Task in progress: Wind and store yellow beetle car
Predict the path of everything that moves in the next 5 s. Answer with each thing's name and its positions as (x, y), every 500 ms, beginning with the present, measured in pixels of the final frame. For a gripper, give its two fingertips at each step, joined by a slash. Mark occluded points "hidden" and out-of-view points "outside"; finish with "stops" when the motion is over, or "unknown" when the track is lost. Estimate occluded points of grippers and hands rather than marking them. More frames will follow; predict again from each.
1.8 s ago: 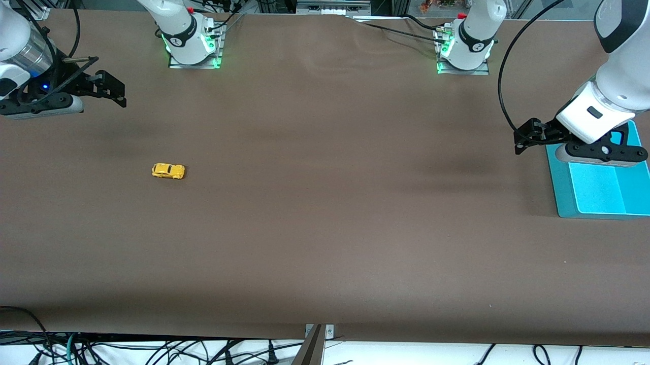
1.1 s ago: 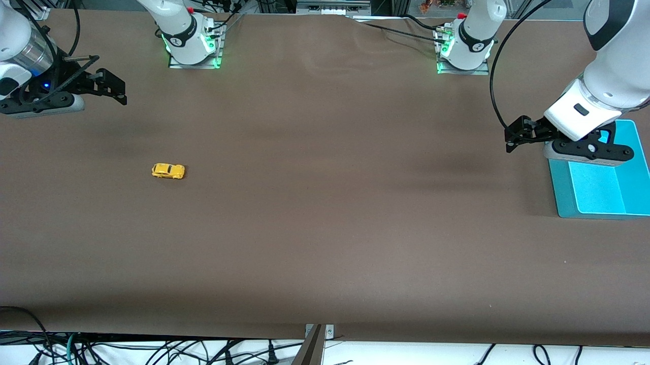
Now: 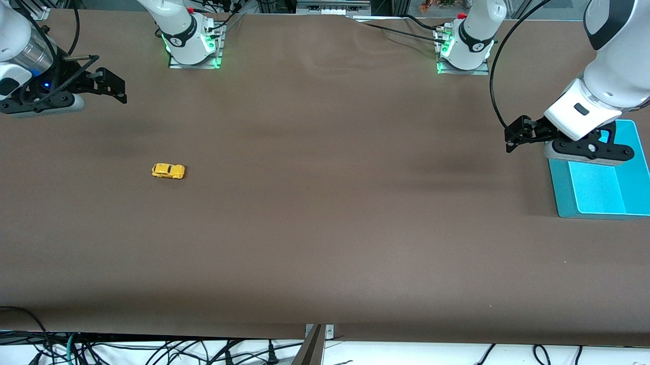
yellow beetle toy car: (169, 171) (169, 171) (169, 171) (169, 171) (169, 171) (169, 171) (169, 171) (172, 171) (186, 172) (181, 172) (155, 171)
robot's right gripper: (84, 105)/(123, 99) (85, 105)/(123, 99) (86, 106)/(124, 100) (113, 131)/(146, 118) (148, 163)/(162, 137) (155, 178)/(159, 153) (160, 178)/(164, 158) (165, 175)/(167, 165) (181, 177)/(181, 166) (179, 176)/(179, 166) (147, 177)/(148, 166)

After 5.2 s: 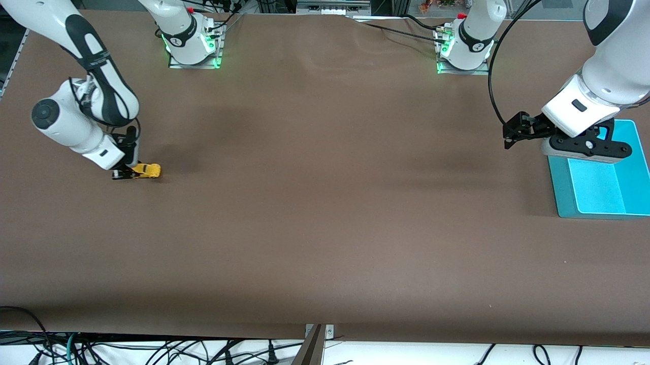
yellow beetle toy car: (145, 170) (133, 168) (164, 169) (223, 168) (306, 166) (361, 165) (380, 164) stops
robot's left gripper: (507, 145)/(549, 150) (507, 145)/(548, 150) (507, 145)/(548, 150) (507, 145)/(548, 150) (507, 145)/(548, 150) (507, 145)/(548, 150) (507, 145)/(548, 150) (507, 145)/(548, 150) (507, 145)/(548, 150) (504, 144)/(545, 150) (473, 141)/(512, 151)
robot's right gripper: (136, 175)/(137, 165) (126, 173)/(127, 162) (126, 181)/(127, 163) (101, 189)/(104, 161) (68, 177)/(80, 144) (54, 147)/(86, 120) (72, 121)/(112, 111) (82, 114)/(121, 107) (81, 114)/(119, 107) (81, 115)/(119, 108) (67, 113)/(107, 107)

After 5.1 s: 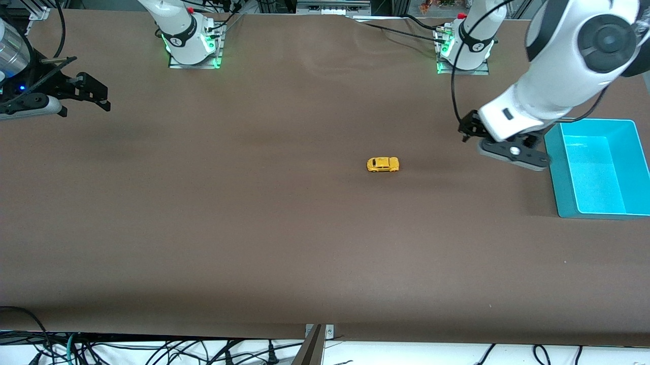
yellow beetle toy car: (383, 164) (383, 164) (383, 164) (383, 164) (383, 164) (383, 164) (383, 164) (383, 163) (388, 162) (418, 166) (480, 168)
robot's left gripper: (467, 139)/(505, 149) (442, 122)/(471, 142) (416, 135)/(429, 164) (404, 154)/(408, 181) (400, 162)/(401, 187) (393, 158)/(392, 182) (384, 149)/(383, 173) (383, 148)/(383, 172) (384, 157)/(383, 169) (413, 158)/(414, 171) (484, 161)/(486, 176)

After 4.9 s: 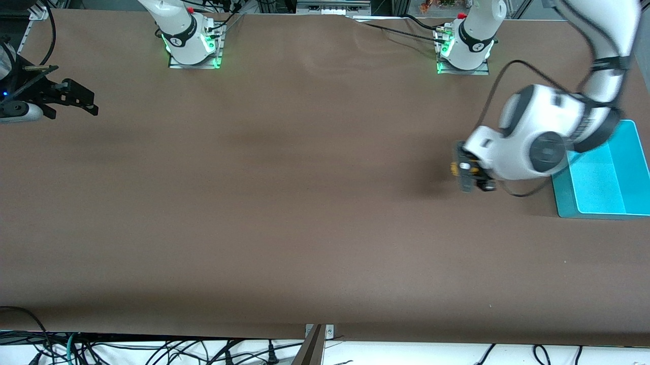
yellow beetle toy car: (468, 168) (555, 168) (603, 170) (597, 175) (589, 176) (587, 175) (587, 175) (587, 175) hidden hidden hidden
robot's left gripper: (471, 160)/(473, 175) (561, 161)/(562, 177) (611, 163)/(612, 178) (603, 169)/(604, 183) (590, 171)/(591, 184) (592, 169)/(593, 189) (619, 168)/(620, 197) (601, 165)/(610, 197) (541, 153)/(558, 184) (510, 146)/(537, 171) (527, 136)/(566, 153)

